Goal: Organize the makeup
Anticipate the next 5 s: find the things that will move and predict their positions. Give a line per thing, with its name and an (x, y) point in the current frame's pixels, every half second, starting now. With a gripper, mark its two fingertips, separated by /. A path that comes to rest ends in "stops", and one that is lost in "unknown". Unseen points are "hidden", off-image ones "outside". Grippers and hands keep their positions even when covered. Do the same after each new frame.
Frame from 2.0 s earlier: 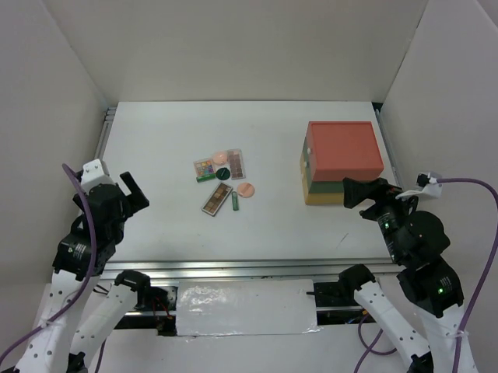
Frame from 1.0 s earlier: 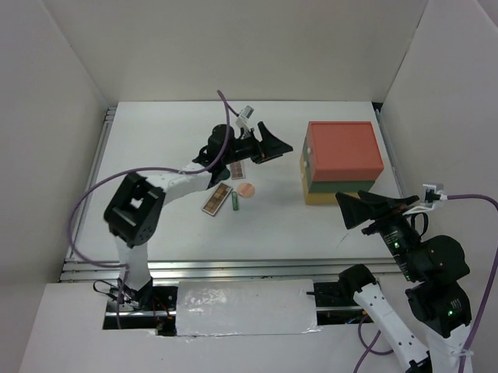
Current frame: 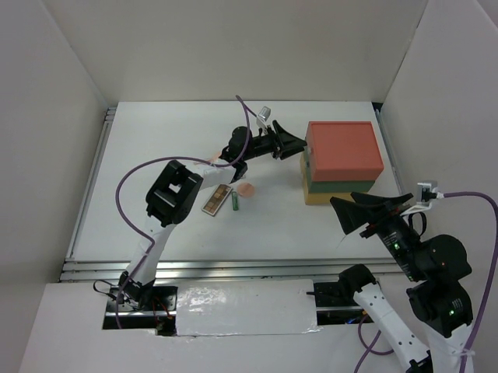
red drawer: (340, 152) (340, 152) (340, 152) (334, 152) (313, 152) (306, 152) stops
robot's left gripper: (303, 148)/(306, 142) (305, 151)/(309, 144) (308, 153)/(310, 148) (304, 152)/(306, 148) (273, 148)/(274, 145) (255, 154)/(266, 143) (187, 171)/(210, 161) (188, 180)/(211, 174) (194, 174)/(218, 168) (195, 178)/(218, 173) (195, 180)/(216, 174)
robot's right gripper: (332, 193)/(351, 189) (330, 191)/(349, 188) (331, 191)/(351, 188) (331, 191)/(351, 187) (328, 189)/(348, 185) (324, 187)/(344, 184) (319, 188)/(338, 184) (312, 188)/(331, 184) stops

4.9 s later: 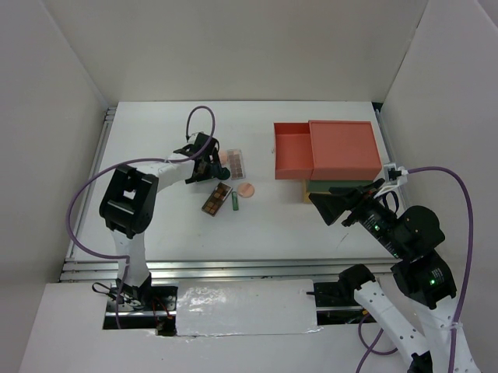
green tube: (206, 178) hidden hidden hidden (285, 159) (285, 159) (285, 159) (285, 159) (285, 159) (285, 159) (280, 160)
green tube: (235, 201) (235, 201) (235, 201) (235, 201) (235, 201) (235, 201) (235, 201) (236, 201) hidden hidden (292, 146)
robot's left gripper: (194, 179)/(216, 174) (195, 180)/(214, 175) (217, 151)/(238, 149) (274, 123)/(295, 128) (269, 132)/(295, 138) (211, 176)/(237, 175) (225, 197)/(243, 197) (233, 198)/(241, 198) (235, 180)/(241, 180) (281, 124)/(288, 124) (271, 130)/(298, 131)
robot's right gripper: (310, 190)/(329, 185) (310, 190)/(329, 185) (312, 188)/(332, 184) (314, 187)/(335, 183) (316, 186)/(337, 182) (314, 187)/(335, 183) (306, 183)/(326, 179) (305, 184)/(325, 179) (307, 181)/(327, 178) (310, 176)/(332, 175) (311, 176)/(333, 174)

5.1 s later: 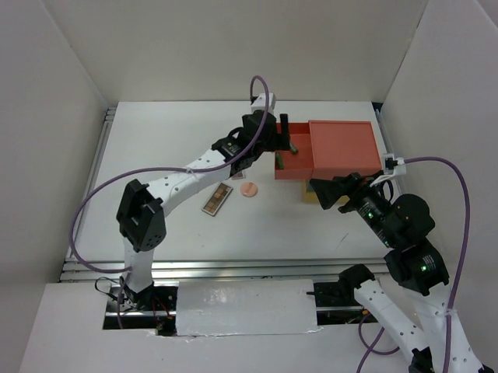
red drawer: (306, 152) (306, 152) (314, 152) (328, 152) (339, 151) stops
green tube: (292, 146) (282, 150) (290, 150) (304, 148) hidden hidden hidden hidden hidden hidden hidden
robot's left gripper: (264, 135)/(288, 134) (261, 148)/(261, 148) (281, 145)/(281, 145) (296, 146)/(296, 146) (306, 144)/(306, 144) (302, 148)/(304, 148) (287, 152)/(297, 150) (296, 162)/(303, 157) (300, 160)/(304, 155) (300, 162)/(305, 157) (304, 161)/(306, 158)

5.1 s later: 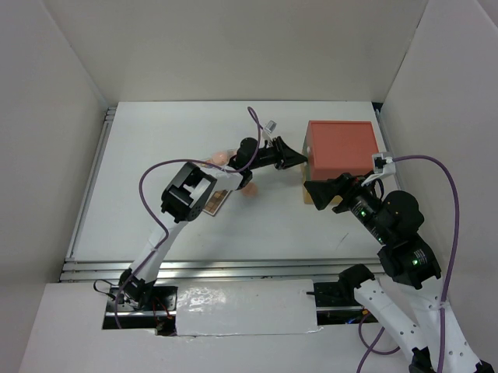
green drawer: (335, 165) (335, 165) (335, 165) (335, 165) (333, 165) (324, 165) (311, 165) (306, 165) stops
robot's left gripper: (305, 160)/(306, 158) (300, 166)/(302, 163) (300, 167)/(304, 162) (305, 164)/(307, 161) (305, 165)/(306, 162) (291, 163)/(292, 161) (281, 163)/(282, 161) (275, 162)/(276, 159) (263, 161)/(270, 153) (214, 143)/(235, 138) (210, 155)/(226, 153)

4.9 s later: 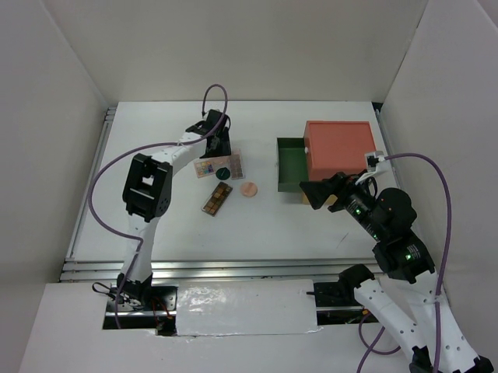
pink powder puff: (220, 158) (220, 158) (222, 158) (248, 132) (297, 169) stops
dark green powder puff: (223, 174) (223, 174) (223, 174) (223, 174) (223, 174) (223, 174) (223, 174) (223, 174) (238, 171) (278, 166) (303, 169)
robot's left gripper: (208, 156)/(226, 153) (211, 157)/(225, 156) (218, 157)/(220, 157) (245, 131)/(250, 131) (274, 148)/(298, 152) (213, 151)/(238, 145) (211, 169)/(227, 165) (216, 172)/(227, 169) (218, 169)/(222, 168) (258, 142)/(264, 141) (268, 152)/(294, 151)

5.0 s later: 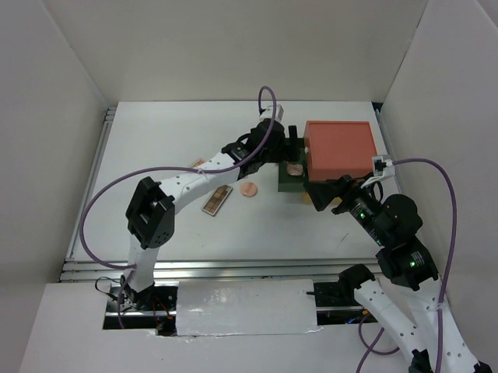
green drawer: (306, 165) (306, 165) (306, 165) (306, 165) (306, 165) (306, 165) (306, 165) (312, 165) (327, 165) (333, 165) (334, 165)
pink powder puff: (249, 190) (249, 190) hidden (246, 173) (266, 146) (284, 154) (292, 157) (296, 157) (306, 156) hidden hidden
robot's left gripper: (273, 151)/(298, 150) (236, 176)/(260, 175) (240, 188)/(255, 188) (243, 189)/(244, 189) (263, 146)/(267, 146) (274, 148)/(297, 151) (260, 153)/(262, 153) (278, 158)/(284, 158) (290, 160)/(298, 160) (291, 160)/(304, 159) (280, 170)/(294, 165)

